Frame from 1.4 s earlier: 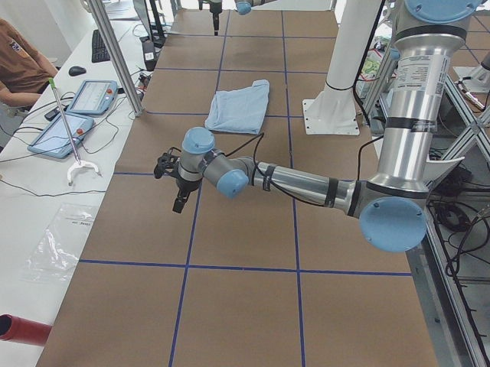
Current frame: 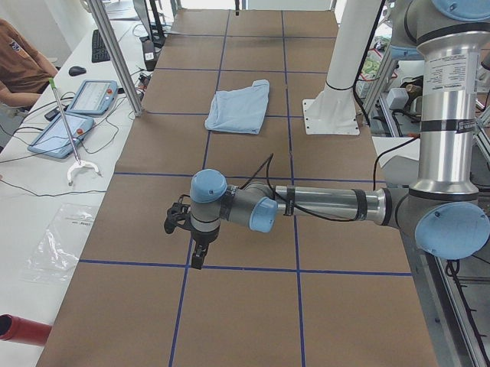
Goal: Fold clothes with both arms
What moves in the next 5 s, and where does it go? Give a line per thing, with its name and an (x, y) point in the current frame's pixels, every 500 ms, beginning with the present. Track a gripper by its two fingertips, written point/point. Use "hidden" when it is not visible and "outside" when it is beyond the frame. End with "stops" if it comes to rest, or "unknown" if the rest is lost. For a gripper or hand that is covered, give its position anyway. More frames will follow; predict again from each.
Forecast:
robot's left gripper: (199, 265)/(207, 240) (208, 265)/(215, 240) (209, 265)/(217, 240) (208, 260)/(216, 235) (209, 261)/(217, 235) (210, 263)/(219, 238) (210, 264)/(219, 239) (212, 265)/(219, 239) (215, 261)/(219, 235) stops
robot's right gripper: (238, 15)/(237, 9) (239, 13)/(239, 7) (242, 9)/(243, 3) (245, 4)/outside stops

